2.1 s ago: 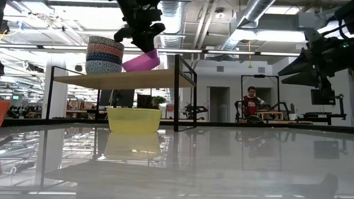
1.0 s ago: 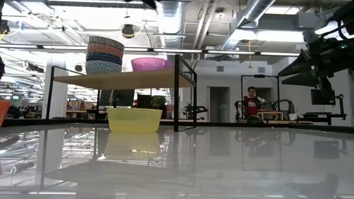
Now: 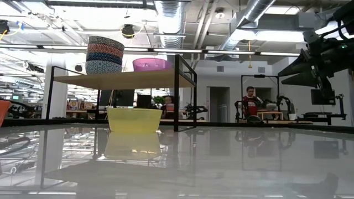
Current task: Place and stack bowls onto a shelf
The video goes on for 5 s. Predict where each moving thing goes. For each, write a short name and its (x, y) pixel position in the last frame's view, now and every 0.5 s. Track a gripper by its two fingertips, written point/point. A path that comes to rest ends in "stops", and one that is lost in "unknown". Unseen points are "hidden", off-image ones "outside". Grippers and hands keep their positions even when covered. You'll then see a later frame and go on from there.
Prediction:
orange plastic bowl: (1, 112) (1, 112) (1, 112) hidden hidden hidden (3, 114) (65, 51) (145, 16) (151, 30) (156, 45)
robot's left gripper: outside outside outside outside outside outside outside (29, 63)/(29, 63) (129, 25)/(129, 25) (138, 33)/(138, 33) (140, 47)/(140, 47)

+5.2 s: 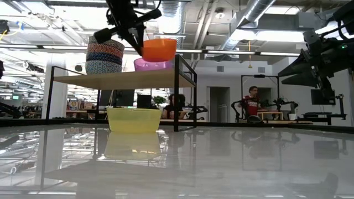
orange plastic bowl: (158, 50) (158, 54) (157, 60) (157, 63) stops
robot's left gripper: (143, 55)/(143, 55) (142, 55)/(143, 55) (138, 57)/(145, 53) (136, 39)/(146, 32) outside outside outside outside outside outside (88, 39)/(88, 39)

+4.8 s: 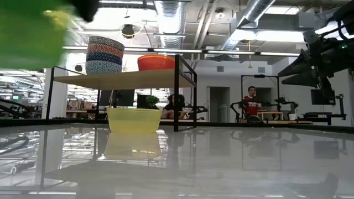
green plastic bowl: (27, 33) (145, 16) (166, 23) (163, 37) (160, 44) (158, 48) (158, 51) (158, 54) (158, 56) (158, 59) (158, 60)
robot's left gripper: outside (148, 21)/(148, 21) (146, 34)/(146, 34) (141, 39)/(141, 39) (141, 47)/(141, 47) (141, 47)/(141, 47) (143, 47)/(150, 44) (141, 44)/(150, 40) (150, 40)/(150, 39) (145, 45)/(145, 45) (139, 25)/(143, 21)

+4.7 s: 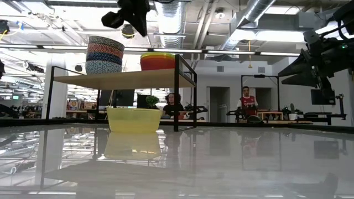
yellow plastic bowl: (134, 120) (134, 120) (134, 120) (134, 120) (148, 76) (161, 32) (166, 13) (159, 32) (159, 45) (157, 49) (157, 51)
robot's left gripper: (146, 38)/(146, 38) (138, 28)/(142, 21) (140, 83)/(137, 85) (128, 116)/(123, 120) (127, 116)/(127, 116) (132, 55)/(132, 55) outside (165, 22)/(165, 22) (160, 40)/(160, 40) (158, 42)/(158, 42) (158, 42)/(158, 42)

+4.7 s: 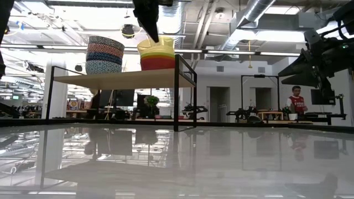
yellow plastic bowl: (157, 49) (157, 53) (157, 57) stops
robot's left gripper: (157, 42)/(157, 42) (158, 42)/(158, 42) (160, 42)/(159, 41) (175, 2)/outside outside outside outside (102, 15)/(101, 8) (101, 40)/(100, 33) (101, 58)/(100, 52) (100, 62)/(100, 56)
robot's right gripper: (279, 75)/(282, 82) (279, 75)/(282, 82) (279, 75)/(282, 82) (279, 75)/(282, 82) (281, 26)/(277, 38) outside outside outside (298, 5)/(288, 17) (292, 23)/(282, 35) (283, 48)/(277, 57)

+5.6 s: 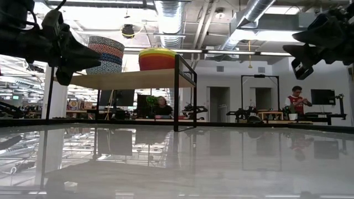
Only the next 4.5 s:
robot's left gripper: (100, 63)/(100, 57) (90, 64)/(88, 56) (91, 79)/(90, 72) (89, 49)/(87, 40) (89, 50)/(85, 45) stops

